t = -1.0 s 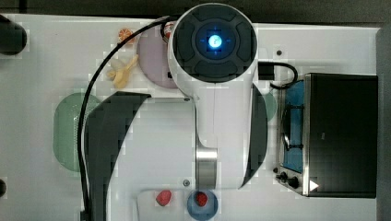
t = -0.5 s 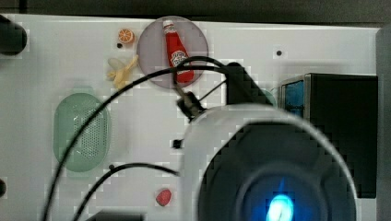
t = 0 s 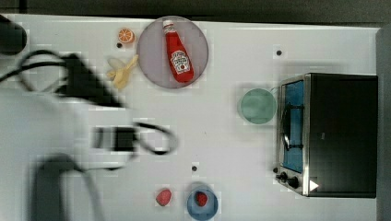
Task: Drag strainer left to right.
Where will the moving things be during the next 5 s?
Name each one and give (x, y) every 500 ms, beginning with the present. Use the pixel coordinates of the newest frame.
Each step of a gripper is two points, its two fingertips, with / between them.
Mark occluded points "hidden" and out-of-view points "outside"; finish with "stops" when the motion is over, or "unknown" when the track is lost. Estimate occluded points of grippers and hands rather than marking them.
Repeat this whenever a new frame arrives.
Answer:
green oval strainer: hidden (82, 132) (82, 132) (83, 132) (84, 131) (87, 132) (106, 130) (134, 127) (156, 128) (175, 129) (196, 129)
gripper: (126, 143)/(93, 107) (51, 165)/(37, 131) (69, 156)/(64, 126) (95, 147)/(97, 122) (103, 145)/(105, 121) (102, 145)/(103, 120) (126, 144)/(129, 120) (153, 137)/(155, 113) (176, 140)/(175, 115) (199, 140)/(198, 116) (216, 140)/(213, 116)

